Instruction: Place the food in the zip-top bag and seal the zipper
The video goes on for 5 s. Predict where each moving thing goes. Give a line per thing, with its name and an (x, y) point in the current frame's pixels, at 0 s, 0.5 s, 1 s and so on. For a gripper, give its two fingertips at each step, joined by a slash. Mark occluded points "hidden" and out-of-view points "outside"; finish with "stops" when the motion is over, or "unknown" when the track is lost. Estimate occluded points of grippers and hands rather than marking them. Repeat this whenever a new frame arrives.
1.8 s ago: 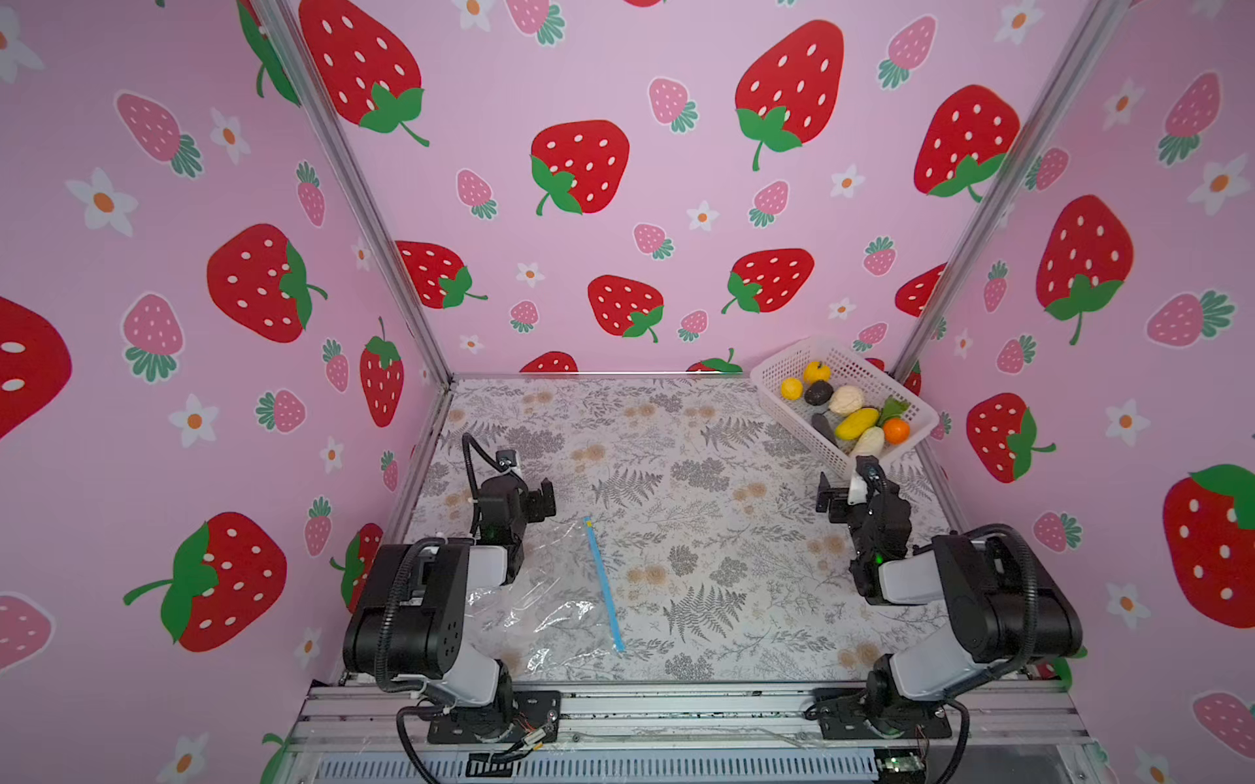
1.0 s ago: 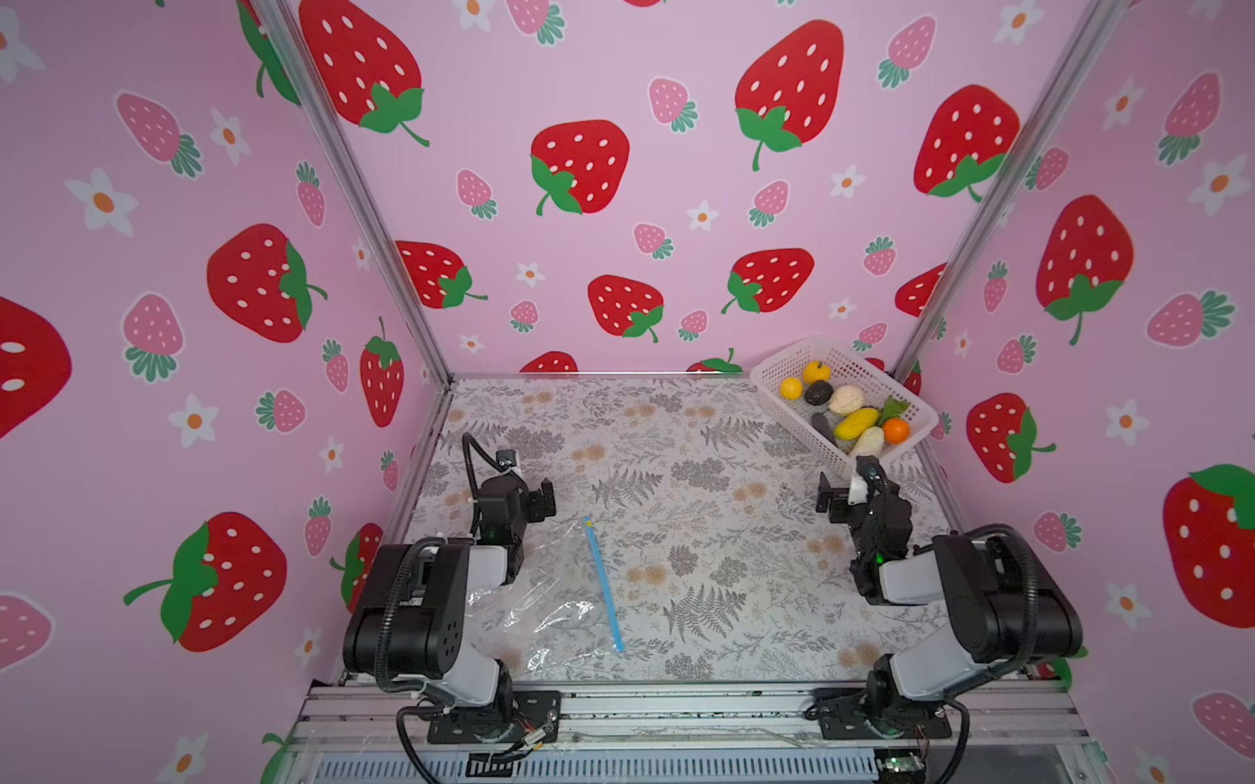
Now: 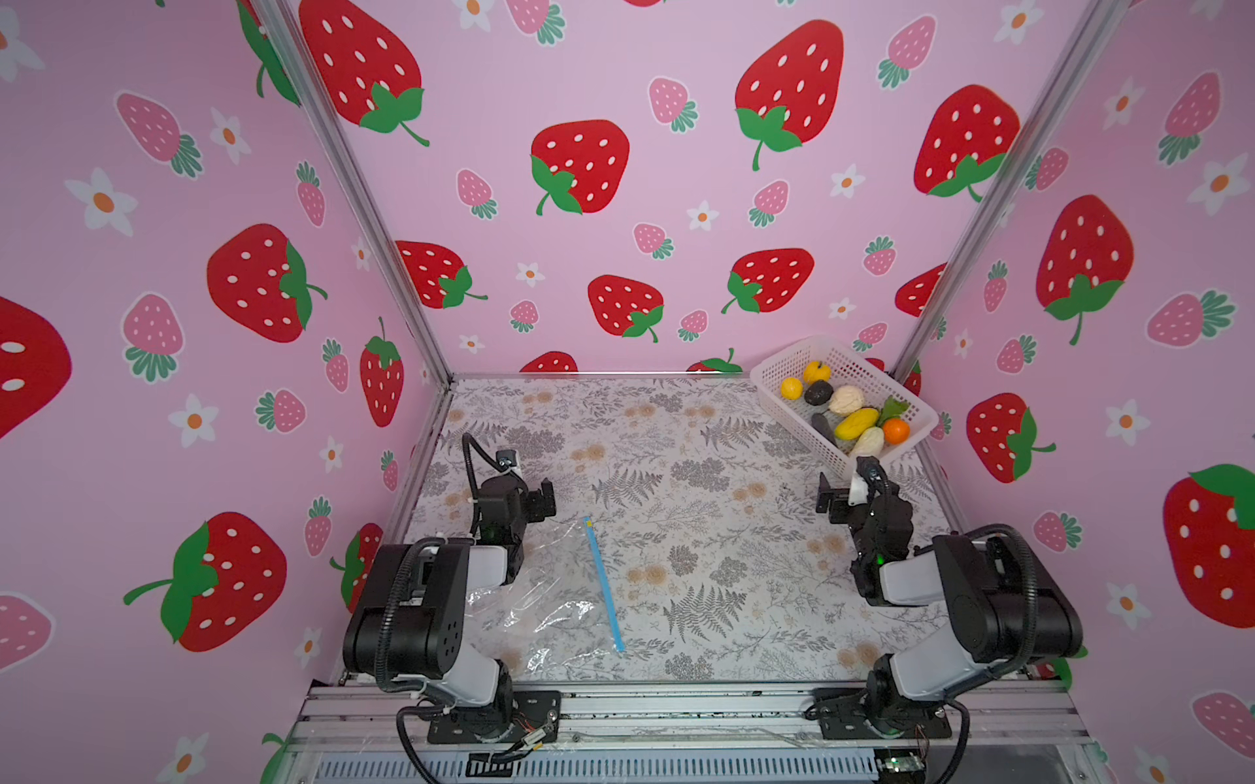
white plastic basket of toy food: (843, 402) (843, 402) (843, 402) (843, 402) (843, 402) (843, 402) (843, 402) (838, 402) (822, 407) (804, 416) (799, 419)
robot's left gripper: (500, 486)/(546, 482) (500, 486)/(546, 482) (501, 486)/(547, 482) (525, 434)/(574, 431) (579, 428)/(623, 424) (595, 435)/(638, 428) (599, 436)/(641, 428) (600, 438)/(642, 430) (605, 436)/(644, 426) (643, 422)/(672, 412) (696, 402)/(719, 395)
robot's right gripper: (822, 473)/(870, 474) (822, 473)/(870, 474) (822, 473)/(870, 473) (823, 427)/(870, 436) (811, 388)/(852, 404) (791, 370)/(830, 386) (740, 362)/(774, 374) (722, 377)/(752, 386) (698, 407)/(726, 411) (708, 412)/(738, 415) (824, 406)/(858, 424)

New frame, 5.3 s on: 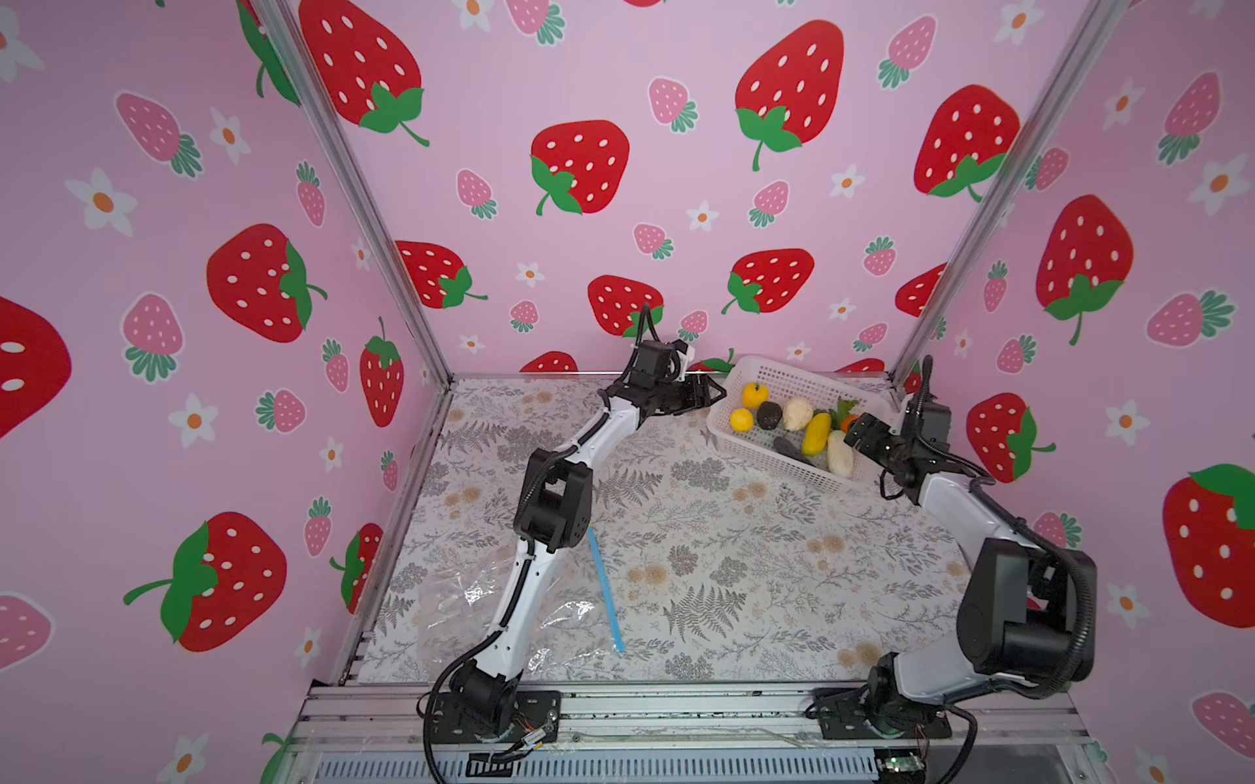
white plastic basket of toy food: (798, 419) (797, 419) (793, 416) (784, 412) (776, 407) stops
dark round avocado: (769, 416) (768, 415) (763, 411) (751, 412) (741, 412) stops
robot's left gripper: (707, 399)/(728, 393) (719, 408)/(738, 401) (719, 403)/(736, 396) (712, 408)/(730, 401) (705, 423)/(723, 416) (702, 424)/(721, 417) (698, 423)/(721, 415) (668, 397)/(696, 389) (627, 451)/(659, 440) (583, 525)/(611, 505) (571, 573)/(595, 549)
robot's right gripper: (855, 421)/(888, 445) (866, 432)/(884, 448) (857, 430)/(871, 442) (851, 413)/(865, 424) (836, 397)/(850, 407) (829, 389)/(844, 399) (826, 391)/(843, 402) (842, 381)/(862, 395) (757, 425)/(776, 429) (645, 532)/(657, 528) (617, 571)/(627, 567)

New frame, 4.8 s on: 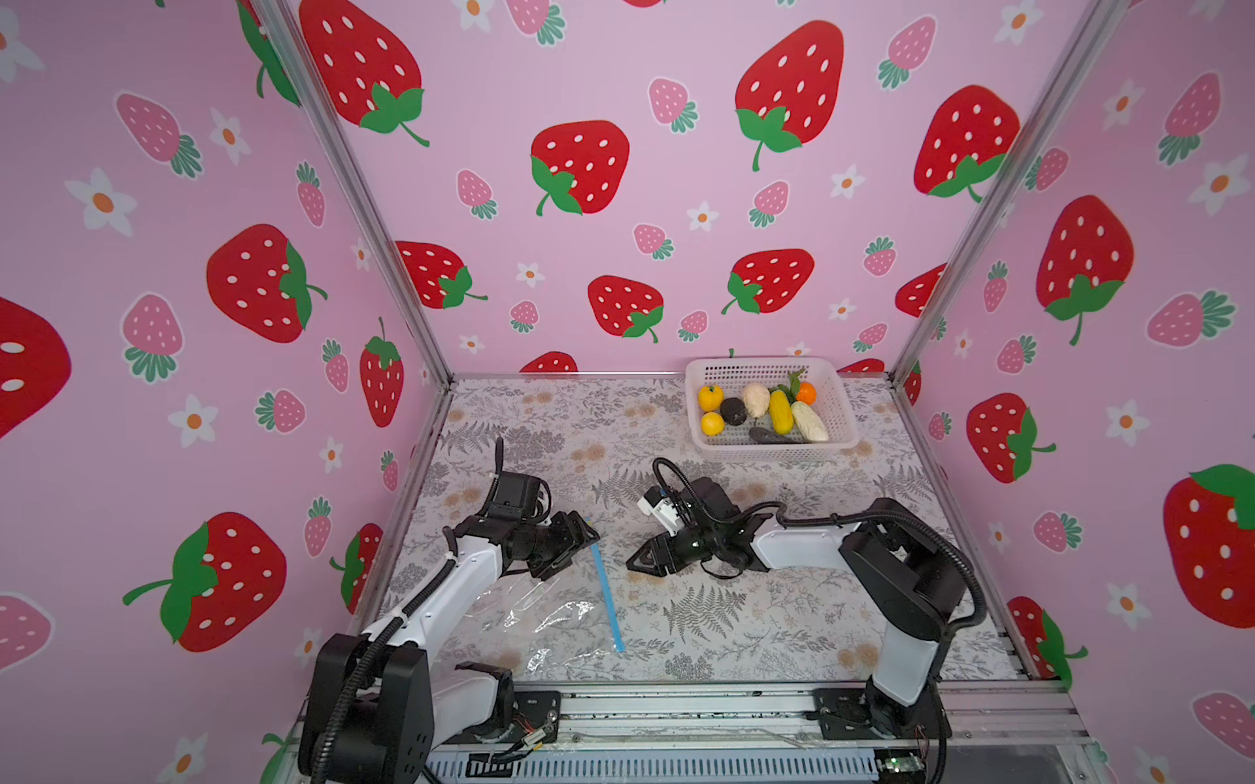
clear zip-top bag with blue zipper: (522, 596) (522, 596) (521, 596) (520, 596) (520, 596) (526, 592) (546, 578) (561, 560) (575, 541) (577, 532) (573, 529)
robot's left gripper: (572, 559)/(598, 537) (569, 579)/(592, 554) (566, 588)/(587, 562) (567, 589)/(588, 563) (569, 588)/(589, 562) (568, 589)/(588, 563) (578, 551)/(599, 527) (615, 520)/(641, 503) (637, 518)/(664, 508) (641, 516)/(663, 511) (643, 508)/(661, 504)
robot's right gripper: (624, 564)/(635, 560) (607, 580)/(614, 577) (601, 587)/(607, 584) (595, 585)/(599, 584) (589, 588)/(593, 587) (591, 588)/(591, 588) (626, 558)/(626, 558) (648, 532)/(648, 532) (652, 530)/(652, 530) (652, 516)/(652, 516) (644, 519)/(644, 519)

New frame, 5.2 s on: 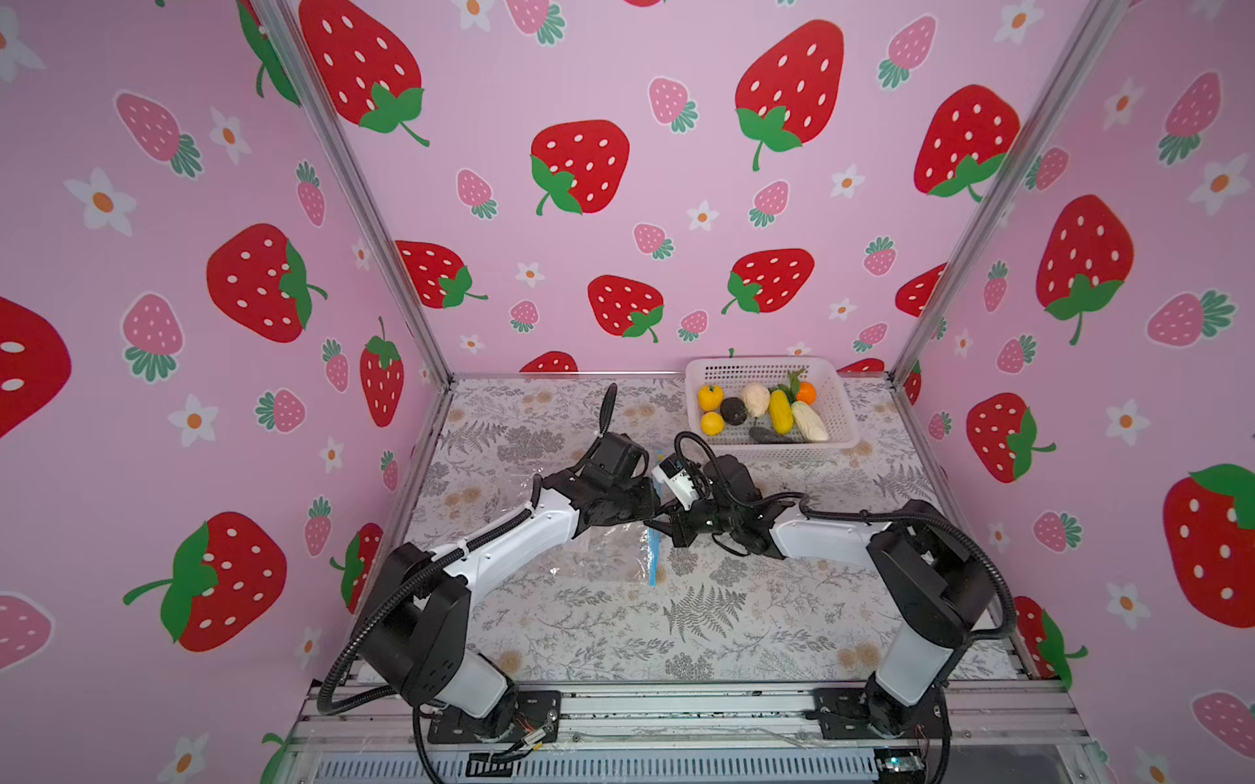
clear zip-top bag with blue zipper: (571, 529) (570, 529) (569, 529) (569, 528) (570, 526) (573, 522) (579, 520) (585, 518) stops
robot's left gripper: (643, 506)/(660, 503) (649, 504)/(655, 503) (650, 505)/(651, 505) (648, 506)/(649, 506) (649, 500)/(650, 500) (650, 495)/(650, 495) (650, 492)/(651, 492) (645, 489)/(645, 489) (663, 481)/(663, 481) stops
robot's right gripper: (641, 519)/(641, 519) (640, 519)/(640, 519) (640, 519)/(640, 519) (643, 520)/(650, 513) (668, 505)/(676, 503) (663, 499)/(671, 501) (655, 502)/(660, 504) (654, 497)/(660, 498) (655, 498)/(661, 500) (656, 501)/(664, 503) (662, 489)/(671, 490)

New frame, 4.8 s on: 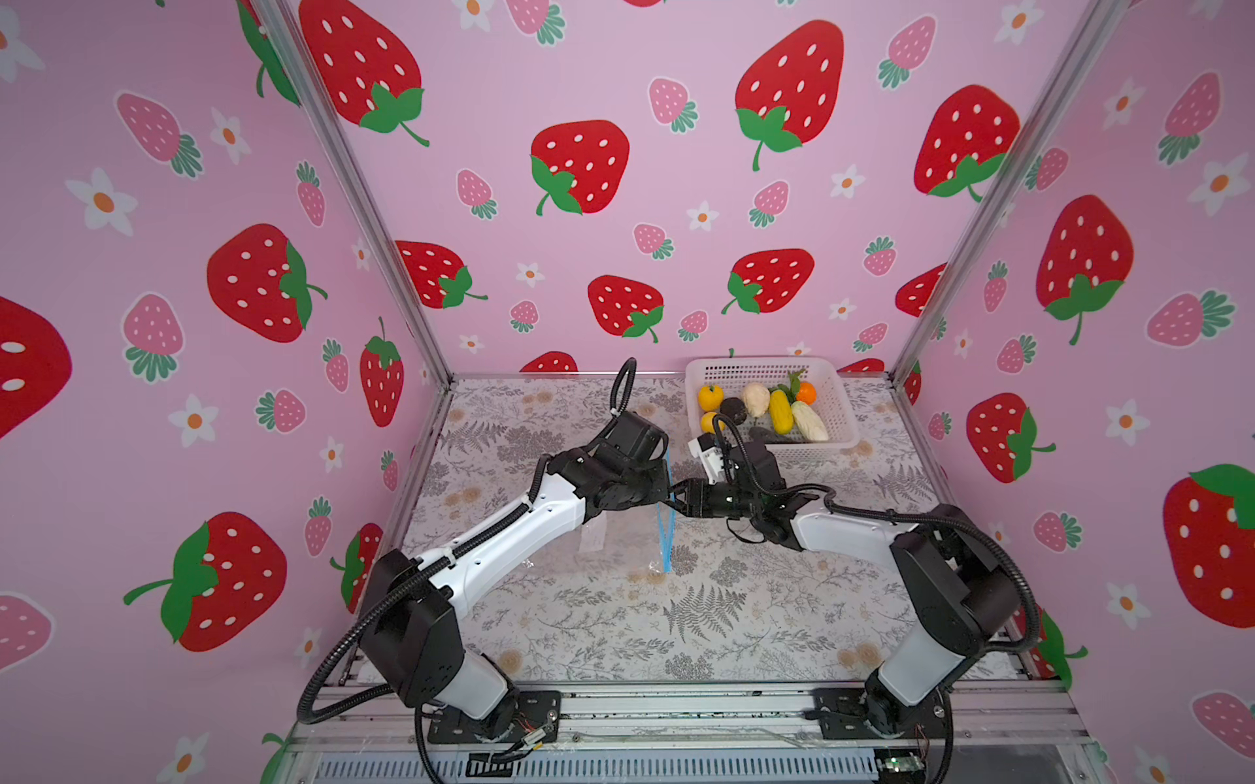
white plastic basket of toy food: (769, 406) (769, 406) (769, 406) (769, 407) (769, 414) (769, 427) stops
dark round avocado: (733, 410) (733, 410) (733, 410) (733, 412) (733, 418) (732, 433) (731, 439) stops
robot's right gripper: (657, 494)/(666, 496) (696, 450)/(708, 450) (763, 409)/(778, 410) (774, 433)/(789, 433) (771, 446)/(785, 446) (767, 465)/(782, 464) (774, 465)/(790, 465) (791, 476)/(807, 476) (782, 466)/(799, 467) (734, 428)/(754, 425) (723, 432)/(747, 428)

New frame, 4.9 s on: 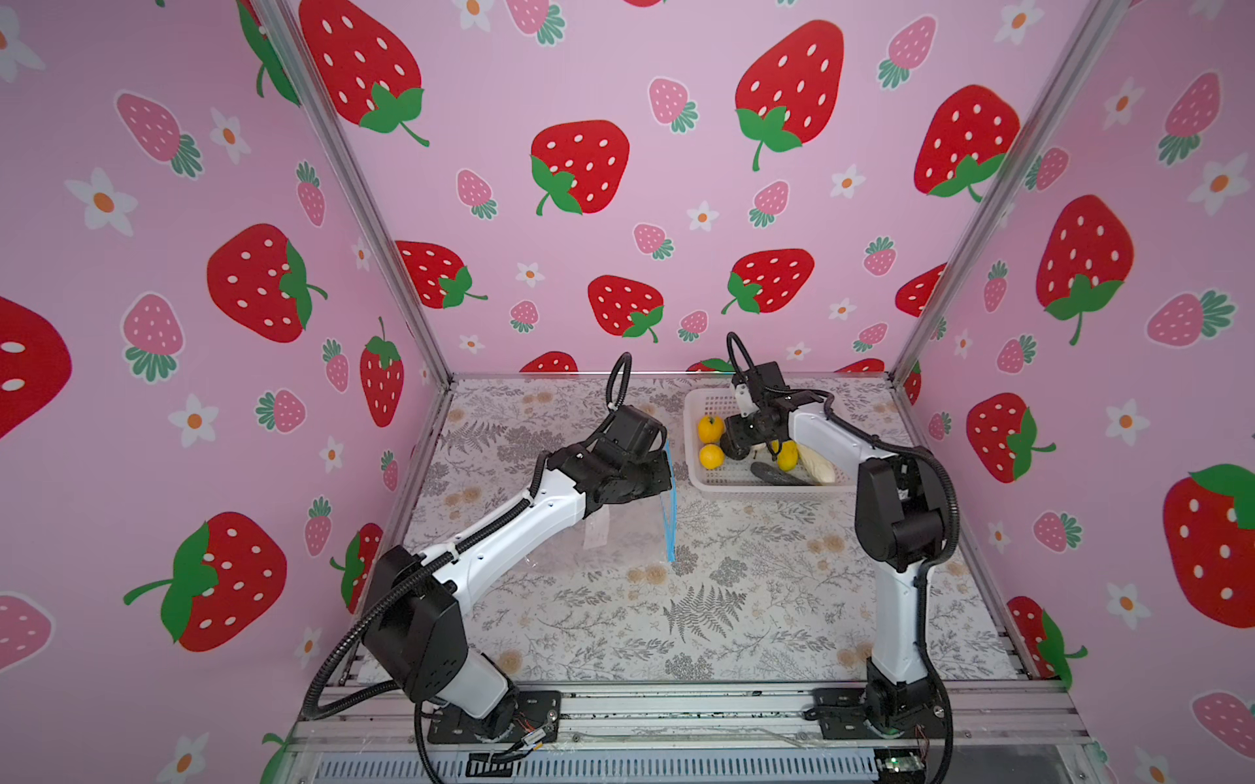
dark round avocado: (735, 445) (735, 445) (735, 445) (735, 445) (735, 445) (740, 445) (742, 446) (742, 448) (735, 447) (716, 453) (696, 455)
robot's right gripper: (726, 433)/(749, 429) (718, 437)/(741, 433) (718, 437)/(738, 434) (718, 437)/(737, 434) (720, 436)/(739, 434) (725, 434)/(744, 432) (729, 435)/(748, 435) (733, 433)/(750, 436) (728, 433)/(740, 441) (709, 437)/(716, 445) (689, 440)/(695, 448)

